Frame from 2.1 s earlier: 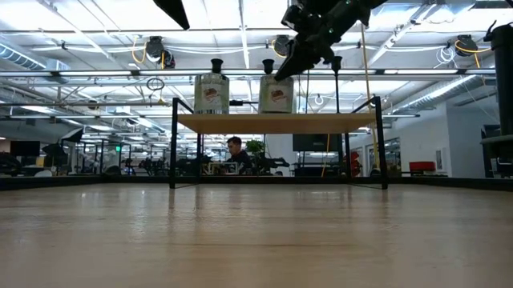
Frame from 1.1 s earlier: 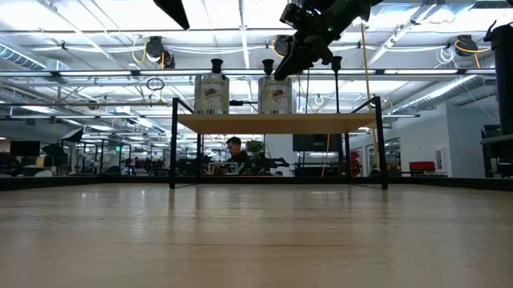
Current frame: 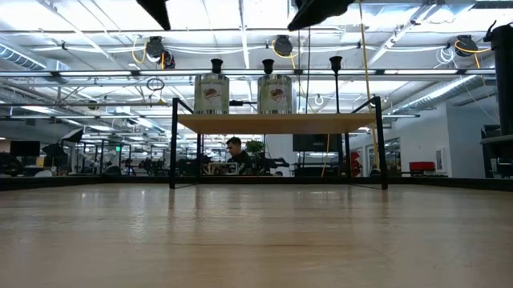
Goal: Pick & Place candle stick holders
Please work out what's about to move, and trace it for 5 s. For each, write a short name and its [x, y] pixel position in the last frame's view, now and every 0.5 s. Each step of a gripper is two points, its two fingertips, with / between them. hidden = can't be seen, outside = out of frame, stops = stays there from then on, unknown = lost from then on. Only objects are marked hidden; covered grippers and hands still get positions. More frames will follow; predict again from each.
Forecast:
silver labeled candle jar: hidden hidden hidden hidden hidden hidden hidden [113, 110] [228, 114] [204, 133] [190, 146]
robot's left gripper: [169, 30]/[167, 27] [43, 59]/[24, 46] outside outside outside outside outside [115, 126]/[115, 126] [214, 120]/[214, 120] [187, 136]/[187, 135] [179, 140]/[179, 140]
robot's right gripper: [297, 27]/[293, 30] [310, 34]/[301, 41] [310, 29]/[300, 38] [305, 21]/[295, 29] [306, 23]/[296, 31] [306, 23]/[296, 31] [307, 23]/[296, 31] outside [308, 44]/[298, 45] [309, 57]/[300, 59] [310, 57]/[301, 60]

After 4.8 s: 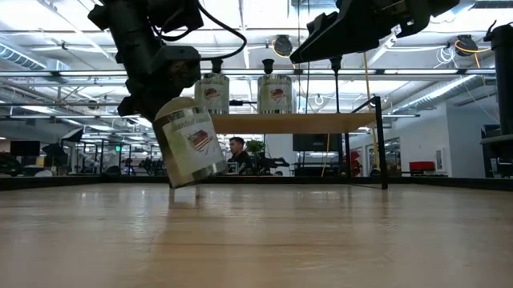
silver labeled candle jar: [190, 144] [189, 150] [188, 156] [187, 162] [221, 162] [234, 162] [255, 162] [269, 154] [295, 100] [323, 72] [339, 88]
robot's left gripper: [179, 140]/[179, 139] [181, 139]/[182, 138] [198, 127]/[201, 124] [141, 127]/[141, 125] [189, 142]/[188, 141] [197, 140]/[198, 139] [229, 154]/[230, 153] [219, 148]/[220, 146] [215, 95]/[215, 91] [219, 88]/[219, 84] [219, 88]/[219, 84]
robot's right gripper: [309, 57]/[300, 60] [310, 57]/[301, 60] [309, 56]/[300, 59] [269, 55]/[262, 57] [267, 70]/[261, 72] [276, 116]/[268, 114] [278, 138]/[269, 134] [287, 136]/[286, 135] [311, 64]/[311, 64] [322, 48]/[322, 48] [330, 72]/[330, 72]

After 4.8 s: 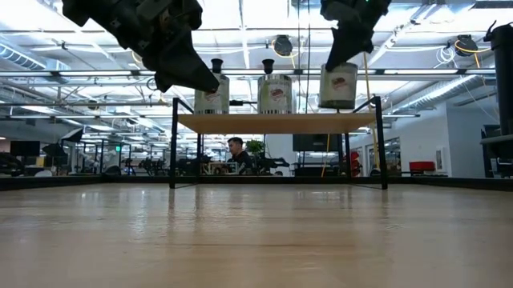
robot's left gripper: [219, 88]/[219, 84] [219, 88]/[219, 84] [199, 48]/[199, 44] [127, 28]/[127, 26] [119, 62]/[119, 62] [124, 75]/[123, 75] [115, 68]/[114, 67] [116, 67]/[115, 66] stops
robot's right gripper: [329, 68]/[329, 68] [331, 74]/[332, 75] [334, 53]/[336, 55] [367, 27]/[367, 28] [387, 49]/[387, 49] [397, 72]/[397, 72] [398, 77]/[398, 77] [397, 75]/[397, 75] [390, 73]/[390, 73] [390, 71]/[390, 71] [392, 87]/[392, 87]

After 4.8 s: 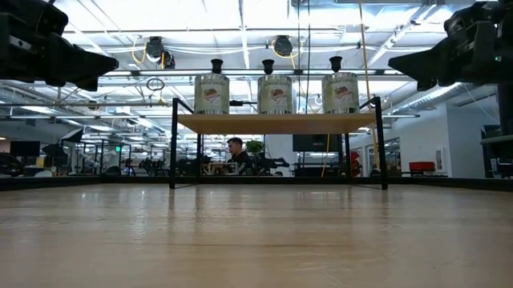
robot's right gripper: [390, 72]/[390, 72] [393, 92]/[392, 92] stops

